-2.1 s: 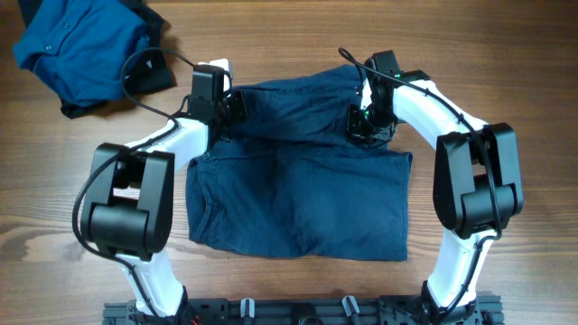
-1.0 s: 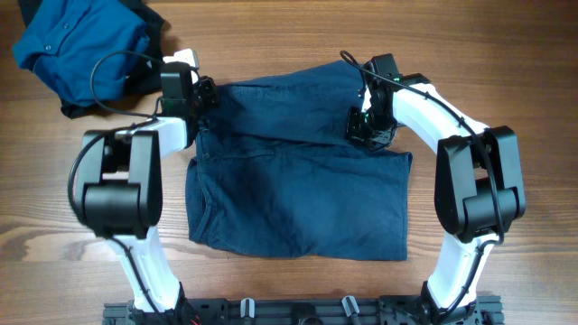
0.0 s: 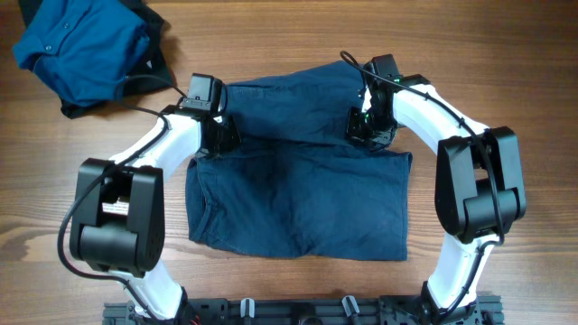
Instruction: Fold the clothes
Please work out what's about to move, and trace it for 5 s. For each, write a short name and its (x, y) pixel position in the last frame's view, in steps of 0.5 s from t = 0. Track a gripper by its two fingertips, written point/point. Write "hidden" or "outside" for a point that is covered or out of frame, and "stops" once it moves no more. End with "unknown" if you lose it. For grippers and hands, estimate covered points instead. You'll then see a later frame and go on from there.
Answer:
robot's left gripper: (228, 143)/(232, 142) (221, 151)/(225, 149) (218, 163)/(219, 163) (202, 145)/(203, 145) (238, 125)/(240, 124) (263, 136)/(263, 136) (262, 136)/(262, 136) (257, 131)/(260, 131) (225, 121)/(237, 119) (202, 109)/(213, 106) (216, 97)/(227, 95)
robot's right gripper: (352, 142)/(353, 142) (354, 137)/(354, 137) (382, 132)/(382, 132) (386, 80)/(387, 80) (297, 109)/(298, 109) (286, 123)/(286, 123) (300, 114)/(301, 114) (324, 110)/(324, 110) (346, 108)/(346, 108) (366, 106)/(367, 106) (396, 113)/(397, 113)

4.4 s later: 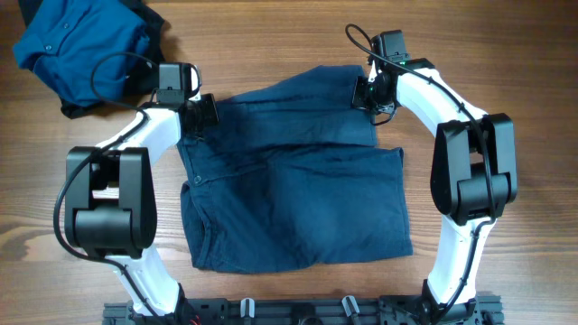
dark blue shorts: (294, 177) (303, 178) (313, 178) (322, 179) stops
robot's left gripper: (202, 113)/(214, 110) (213, 97)/(223, 95) (210, 87)/(226, 85) (223, 121)/(251, 119) (205, 96)/(239, 90) (205, 105)/(239, 97) (209, 106)/(241, 98) (191, 129)/(230, 121) (197, 191)/(240, 177) (203, 248)/(243, 232) (217, 235)/(251, 223)
robot's right gripper: (363, 106)/(363, 106) (389, 110)/(389, 110) (413, 118)/(425, 122) (387, 106)/(420, 115) (376, 86)/(419, 95) (375, 91)/(415, 100) (378, 100)/(419, 110) (396, 118)/(441, 135) (405, 148)/(451, 169) (401, 181)/(446, 204) (408, 204)/(455, 227)

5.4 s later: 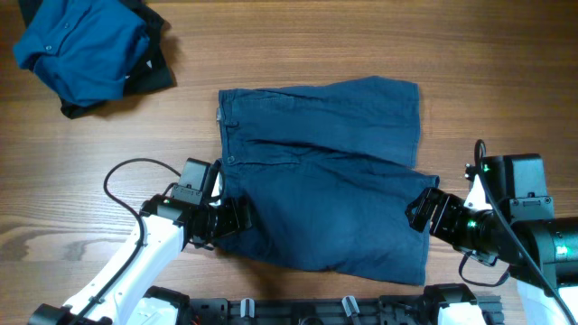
robot's left gripper: (221, 231)/(255, 219) (212, 232)/(247, 220) (213, 236)/(248, 223) (235, 242)/(257, 233) (250, 226)/(250, 226) (217, 231)/(242, 214) (225, 241)/(247, 230) (231, 245)/(253, 237) (244, 242)/(244, 242) (246, 242)/(246, 241) (249, 240)/(249, 239)
robot's right gripper: (409, 211)/(455, 234) (409, 210)/(455, 232) (409, 208)/(455, 230) (409, 211)/(456, 232) (410, 211)/(456, 235) (418, 211)/(464, 239) (418, 208)/(465, 235) (418, 212)/(465, 238) (406, 225)/(450, 252) (394, 228)/(433, 258) (396, 226)/(433, 261)

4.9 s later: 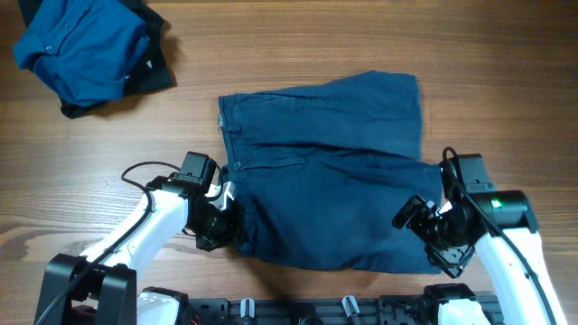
robot's left gripper: (248, 240)/(248, 240) (253, 237)/(253, 237) (254, 235)/(254, 235) (254, 235)/(254, 235) (254, 235)/(254, 235) (254, 235)/(254, 235) (254, 235)/(254, 235) (254, 235)/(254, 235) (255, 231)/(255, 231) (253, 226)/(254, 226) (252, 225)/(252, 225)
robot's right gripper: (396, 226)/(433, 260) (398, 233)/(434, 269) (394, 225)/(425, 262) (396, 239)/(426, 275) (391, 230)/(419, 267) (386, 230)/(409, 268) (386, 229)/(408, 268) (386, 231)/(398, 252) (388, 214)/(393, 222) (397, 195)/(420, 216) (411, 205)/(446, 238)

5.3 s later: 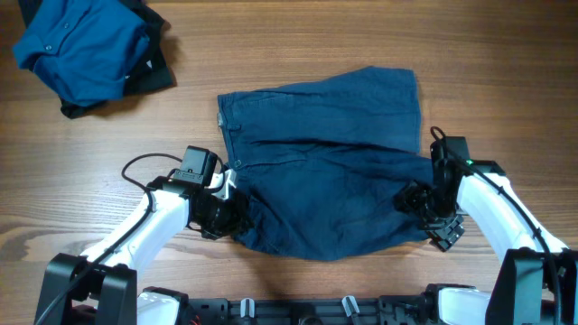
robot's right gripper: (399, 209)/(430, 241) (398, 211)/(425, 239) (403, 227)/(416, 242) (412, 229)/(423, 244) (411, 231)/(422, 250) (427, 230)/(436, 251) (427, 222)/(436, 242) (424, 224)/(431, 239) (425, 229)/(425, 229) (430, 240)/(430, 241) (449, 214)/(450, 215)

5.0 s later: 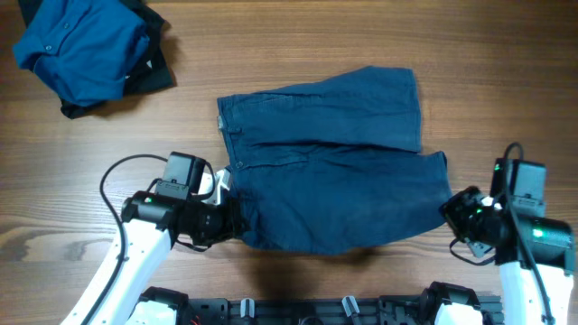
dark blue shorts: (331, 164) (330, 169) (331, 180) (323, 171) (315, 162) (305, 154) (298, 147) stops
robot's left gripper: (249, 227)/(249, 227) (242, 222)/(242, 221) (236, 230)/(236, 230) (216, 197)/(216, 197) (211, 151)/(211, 151) (196, 137)/(196, 137) (183, 116)/(188, 114) (177, 117)/(188, 112) (180, 120)/(196, 114) (193, 120)/(220, 118) (198, 115)/(221, 115)
robot's right gripper: (449, 214)/(450, 215) (462, 215)/(462, 215) (471, 214)/(471, 214) (455, 159)/(455, 159) (448, 146)/(448, 146) (417, 119)/(418, 119) (408, 117)/(408, 117) (397, 110)/(398, 110) (395, 105)/(402, 109) (380, 117)/(417, 135) (378, 119)/(416, 135)

